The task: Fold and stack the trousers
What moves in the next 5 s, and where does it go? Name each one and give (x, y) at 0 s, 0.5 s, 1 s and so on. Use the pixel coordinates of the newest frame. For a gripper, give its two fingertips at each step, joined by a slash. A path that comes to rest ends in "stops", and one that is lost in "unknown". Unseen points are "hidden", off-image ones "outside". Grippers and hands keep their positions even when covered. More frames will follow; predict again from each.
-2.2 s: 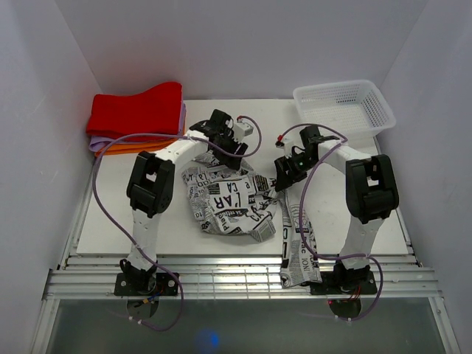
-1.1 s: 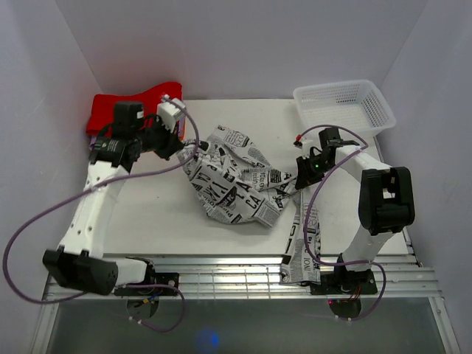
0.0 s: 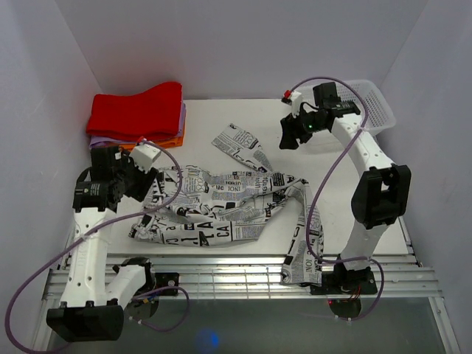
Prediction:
robot's left gripper: (133, 177)/(149, 187) (158, 180)/(168, 183) (159, 189)/(165, 191) (153, 187)/(153, 187) (150, 185)/(150, 185) (145, 184)/(145, 184) stops
robot's right gripper: (279, 148)/(287, 140) (245, 163)/(250, 158) (258, 158)/(258, 158) (317, 181)/(317, 181) (349, 218)/(357, 216) (338, 191)/(346, 187) (312, 148)/(325, 145) (316, 149)/(331, 137) (302, 249)/(298, 226) (291, 271)/(280, 251) (293, 288)/(279, 271)

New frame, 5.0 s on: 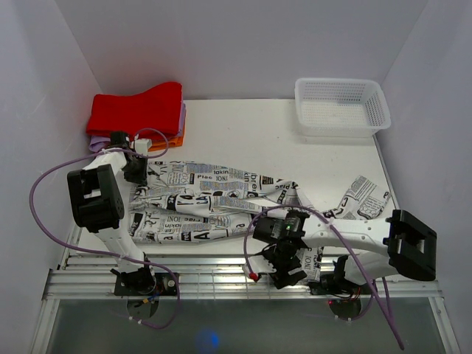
newspaper-print trousers: (238, 206) (238, 206) (236, 204) (233, 201) (232, 199) (231, 198) stops
robot's left gripper: (145, 184)/(145, 184) (145, 184)/(145, 184) (145, 185)/(145, 185) (142, 185)/(142, 185) (127, 183)/(127, 183) (121, 163)/(128, 163) (133, 170)/(141, 171) (135, 173)/(142, 173) (133, 174)/(141, 175) (132, 176)/(139, 176) (126, 178)/(133, 178)
robot's right gripper: (292, 285)/(278, 267) (280, 272)/(279, 271) (270, 201)/(270, 200) (352, 154)/(352, 153) (364, 149)/(364, 149) (374, 149)/(386, 137) (364, 154)/(370, 146) (358, 168)/(363, 158) (357, 173)/(357, 172) (367, 131)/(368, 131) (377, 190)/(383, 173)

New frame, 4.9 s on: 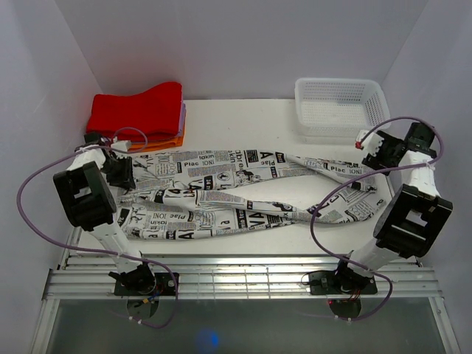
newspaper-print trousers: (230, 195) (229, 192) (230, 189) (232, 188) stops
robot's left gripper: (128, 187)/(135, 187) (122, 174)/(125, 174) (122, 174)/(125, 174) (122, 174)/(125, 174) (122, 171)/(133, 173) (130, 183)/(141, 184) (129, 181)/(140, 182) (131, 182)/(141, 182) (130, 180)/(140, 179) (131, 180)/(141, 180) (122, 190)/(133, 189)
robot's right gripper: (374, 165)/(383, 149) (351, 178)/(357, 169) (350, 176)/(356, 170) (359, 154)/(362, 151) (365, 178)/(378, 159) (369, 232)/(371, 210) (379, 198)/(379, 198) (367, 230)/(368, 209) (369, 212)/(369, 211) (379, 202)/(379, 201) (386, 197)/(386, 197)

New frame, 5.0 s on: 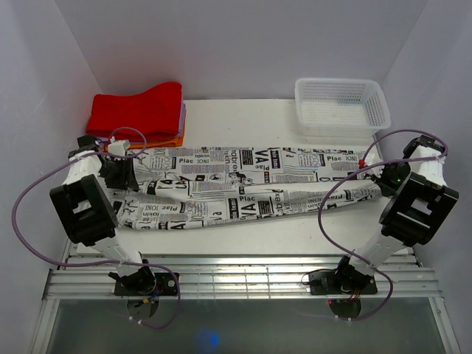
newspaper-print trousers: (233, 186) (235, 187) (236, 191) (236, 193) (236, 193) (236, 194) (237, 195) (238, 196) (240, 200) stops
robot's left gripper: (127, 188)/(138, 187) (112, 221)/(124, 221) (103, 216)/(103, 216) (94, 216)/(107, 216) (101, 198)/(111, 198) (118, 228)/(120, 228) (111, 175)/(118, 175) (136, 188)/(142, 187) (120, 179)/(135, 182) (119, 143)/(132, 150) (128, 154)/(136, 158)
robot's right gripper: (384, 195)/(384, 195) (380, 212)/(380, 211) (379, 223)/(382, 211) (382, 209)/(392, 195) (353, 228)/(361, 220) (366, 220)/(374, 211) (339, 164)/(346, 157) (336, 177)/(341, 173) (351, 195)/(360, 182) (356, 168)/(363, 153) (354, 168)/(360, 154)

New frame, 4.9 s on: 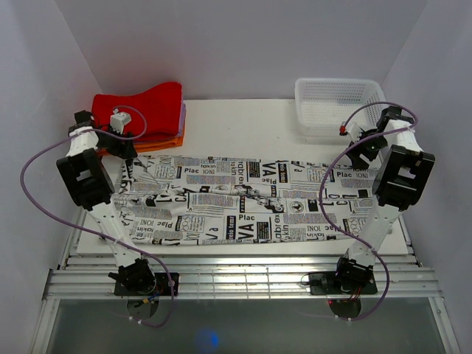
newspaper-print trousers: (240, 201) (240, 201) (240, 201) (240, 203) (241, 202) (241, 214) (237, 221) (236, 221) (236, 220) (232, 209) (232, 209)
robot's left gripper: (127, 149)/(137, 155) (133, 161)/(136, 164) (134, 163)/(135, 165) (133, 165)/(135, 166) (120, 151)/(121, 152) (104, 197)/(106, 199) (111, 235)/(117, 240) (68, 197)/(88, 210) (128, 216)/(136, 217) (115, 200)/(127, 200) (110, 195)/(124, 199)
robot's right gripper: (354, 168)/(360, 154) (353, 167)/(359, 149) (348, 169)/(353, 151) (349, 169)/(349, 169) (360, 152)/(360, 151) (378, 204)/(378, 204) (365, 251)/(371, 240) (393, 219)/(404, 198) (357, 225)/(362, 215) (372, 191)/(381, 181) (346, 206)/(348, 197)

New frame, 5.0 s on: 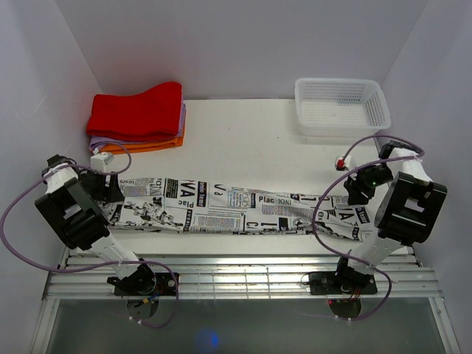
newspaper-print trousers: (232, 209) (232, 209) (232, 208) (235, 202) (234, 202) (234, 201) (234, 202) (233, 205) (242, 208) stops
robot's left gripper: (110, 195)/(124, 198) (115, 204)/(129, 208) (115, 204)/(129, 207) (115, 203)/(129, 207) (115, 203)/(128, 207) (114, 198)/(128, 203) (144, 210)/(150, 221) (144, 221)/(149, 232) (153, 161)/(163, 171) (173, 173)/(176, 176) (176, 178)/(176, 178)
robot's right gripper: (349, 204)/(351, 195) (342, 214)/(343, 205) (345, 212)/(345, 212) (351, 196)/(351, 196) (353, 181)/(353, 180) (347, 191)/(351, 180) (341, 204)/(346, 196) (349, 213)/(355, 207) (348, 189)/(358, 175) (275, 167)/(281, 155) (224, 176)/(228, 165)

